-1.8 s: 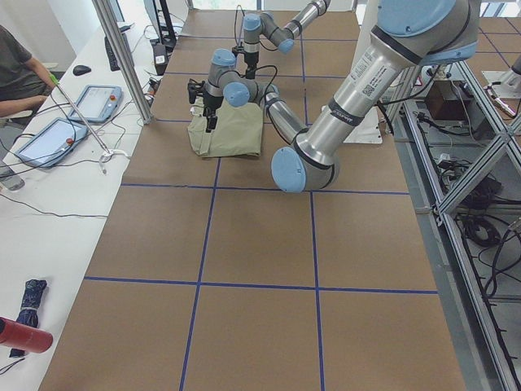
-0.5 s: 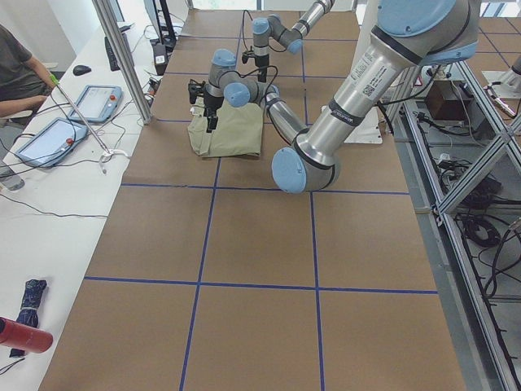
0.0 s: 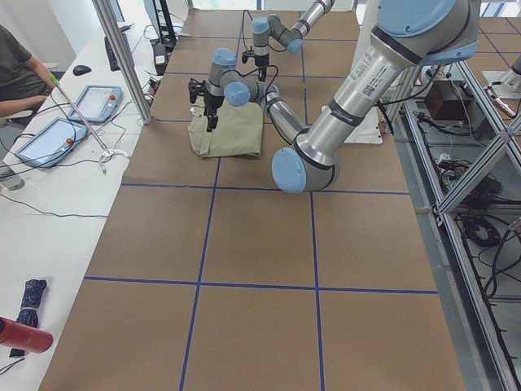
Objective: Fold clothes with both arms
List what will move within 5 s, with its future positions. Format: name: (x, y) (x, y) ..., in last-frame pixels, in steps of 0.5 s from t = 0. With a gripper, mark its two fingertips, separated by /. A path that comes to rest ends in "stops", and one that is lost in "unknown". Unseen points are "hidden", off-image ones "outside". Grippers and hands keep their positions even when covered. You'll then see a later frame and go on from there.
olive green shirt: (227, 126) (239, 117) (252, 108) (264, 102) (276, 100) (287, 98) (287, 98) (286, 98) (286, 97) (286, 97) (273, 104)
robot's left gripper: (209, 132)/(206, 117) (209, 129)/(207, 114) (211, 126)/(208, 111) (213, 124)/(210, 109) (226, 123)/(224, 108) (263, 126)/(260, 111) (285, 131)/(278, 118) (279, 133)/(272, 121) (277, 133)/(272, 124) (273, 129)/(273, 129) (252, 131)/(252, 130)
robot's right gripper: (263, 88)/(263, 87) (266, 85)/(266, 85) (287, 76)/(287, 76) (327, 71)/(327, 71) (342, 73)/(342, 71) (309, 67)/(311, 63) (285, 55)/(289, 53) (282, 54)/(286, 53) (280, 54)/(285, 52) (279, 53)/(284, 51) (274, 49)/(278, 49)

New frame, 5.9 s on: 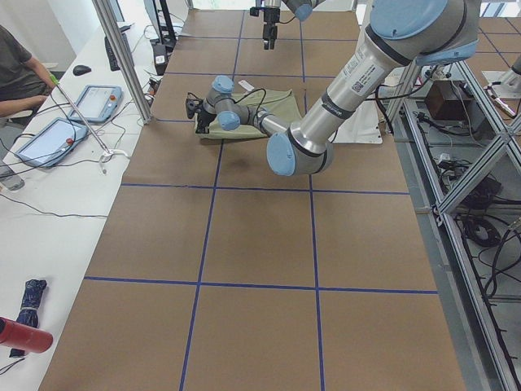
olive green shirt: (251, 115) (246, 115) (242, 116) stops
robot's left gripper: (198, 133)/(198, 132) (187, 126)/(187, 126) (183, 131)/(183, 122) (183, 133)/(186, 118) (196, 134)/(199, 120) (211, 120)/(214, 105) (215, 118)/(219, 104) stops
robot's right gripper: (267, 51)/(272, 50) (268, 52)/(272, 51) (267, 55)/(272, 54) (266, 68)/(268, 64) (268, 88)/(267, 79) (273, 102)/(270, 92) (278, 106)/(274, 95) stops

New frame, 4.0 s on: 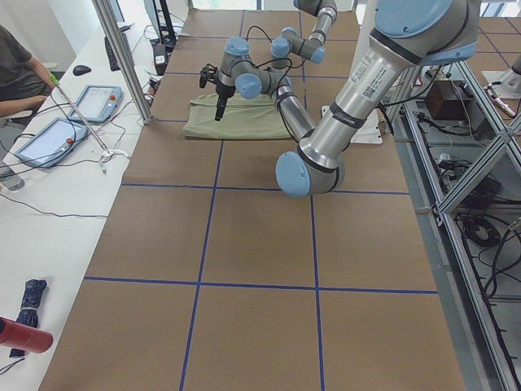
robot's right gripper: (279, 105)/(275, 94) (279, 105)/(275, 93) (278, 104)/(274, 92) (277, 101)/(274, 90) (278, 96)/(275, 85) (277, 93)/(274, 82) (268, 95)/(264, 83) (256, 102)/(252, 90) (254, 103)/(250, 91) (254, 103)/(250, 91) (251, 99)/(247, 87)

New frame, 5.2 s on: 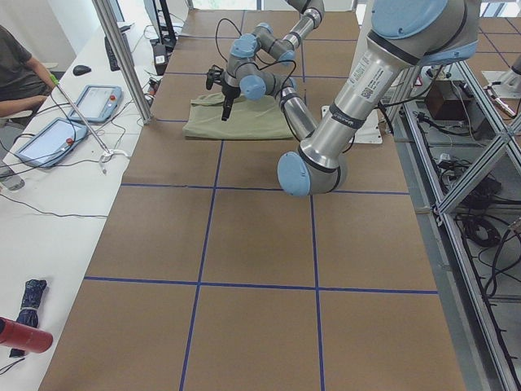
robot's left gripper: (224, 120)/(227, 105) (224, 119)/(227, 104) (224, 117)/(227, 101) (224, 111)/(227, 96) stops
robot's right gripper: (249, 97)/(245, 84) (244, 90)/(241, 78) (230, 97)/(226, 85) (219, 103)/(216, 91) (216, 100)/(212, 88) (214, 96)/(210, 84) (211, 92)/(207, 81) (206, 94)/(202, 83) (202, 100)/(198, 89) (202, 99)/(198, 87) (199, 94)/(196, 82)

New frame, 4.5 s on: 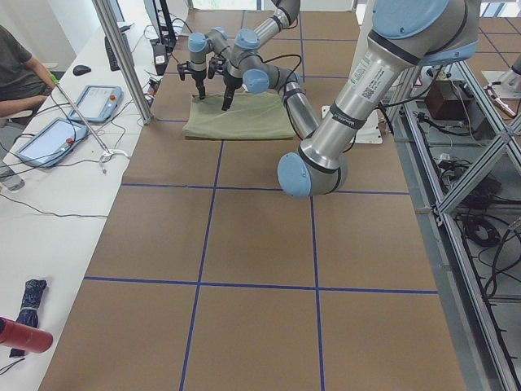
robot's left gripper: (224, 110)/(227, 94) (224, 111)/(227, 95) (239, 113)/(240, 97) (271, 123)/(267, 107) (293, 130)/(288, 115) (297, 136)/(292, 122) (294, 140)/(289, 128) (293, 138)/(289, 130) (291, 138)/(289, 133) (290, 132)/(290, 132) (291, 126)/(291, 125)
robot's right gripper: (202, 99)/(198, 87) (199, 94)/(196, 82) (208, 85)/(204, 74) (235, 74)/(233, 65) (255, 70)/(255, 62) (258, 71)/(258, 63) (259, 72)/(259, 65) (259, 73)/(259, 65) (259, 73)/(259, 65) (261, 74)/(261, 66) (271, 85)/(274, 77)

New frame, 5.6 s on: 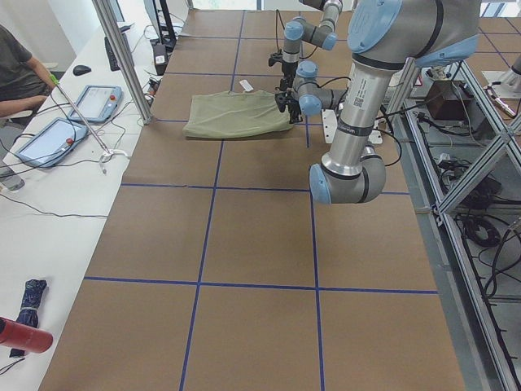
olive green shirt: (240, 115) (240, 115) (240, 115) (240, 115) (240, 115) (241, 115) (244, 115) (246, 116) (255, 117) (265, 119) (259, 121)
robot's left gripper: (291, 123)/(291, 123) (291, 123)/(291, 123) (291, 123)/(291, 123) (291, 123)/(291, 123) (291, 123)/(291, 123) (291, 123)/(291, 123) (291, 121)/(291, 121) (298, 115)/(298, 114) (318, 111)/(318, 111) (312, 110)/(311, 109) (282, 113)/(282, 112)
robot's right gripper: (283, 97)/(290, 89) (286, 100)/(295, 92) (286, 102)/(295, 94) (285, 104)/(294, 96) (286, 104)/(293, 97) (288, 102)/(290, 101) (289, 100)/(289, 100) (293, 93)/(293, 93) (314, 86)/(314, 86) (310, 85)/(310, 85) (284, 85)/(284, 84)

